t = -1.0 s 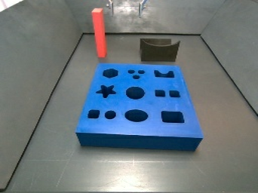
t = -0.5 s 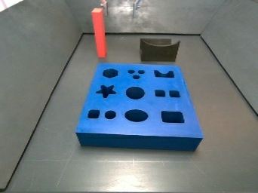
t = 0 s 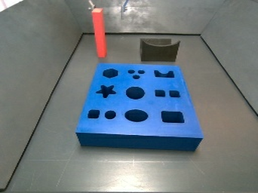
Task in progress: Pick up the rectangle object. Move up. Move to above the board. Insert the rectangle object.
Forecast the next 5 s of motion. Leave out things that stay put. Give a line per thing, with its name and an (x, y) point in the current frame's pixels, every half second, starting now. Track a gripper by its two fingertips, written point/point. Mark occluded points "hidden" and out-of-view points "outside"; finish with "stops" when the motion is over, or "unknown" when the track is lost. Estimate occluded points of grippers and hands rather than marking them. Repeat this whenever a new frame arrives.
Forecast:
gripper: (122, 19)/(98, 20) (115, 23)/(90, 24) (105, 25)/(94, 26) (104, 26)/(93, 26) stops

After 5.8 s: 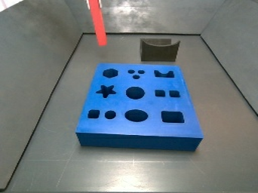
red rectangular block: (98, 18) (96, 8) (96, 1) (105, 0) (117, 0) (127, 1) (146, 14) (169, 29) (176, 39) (179, 47) (183, 55)
gripper: (103, 8)/(91, 9) outside outside outside outside outside outside (188, 1)/(159, 1) (206, 34)/(178, 34) (207, 40)/(178, 37) (199, 51)/(173, 44)

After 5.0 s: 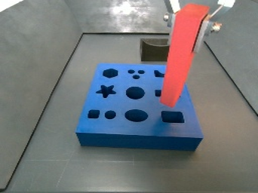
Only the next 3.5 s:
red rectangular block: (183, 55) (180, 62) (177, 69) (175, 75) (178, 76) (180, 78) (181, 81) (181, 83)
gripper: (199, 51)/(173, 44) (195, 60)/(174, 50) (189, 68)/(175, 55) (182, 76)/(177, 61) (188, 76)/(185, 62) (188, 77)/(185, 63) (190, 82)/(186, 68) (185, 86)/(182, 72)

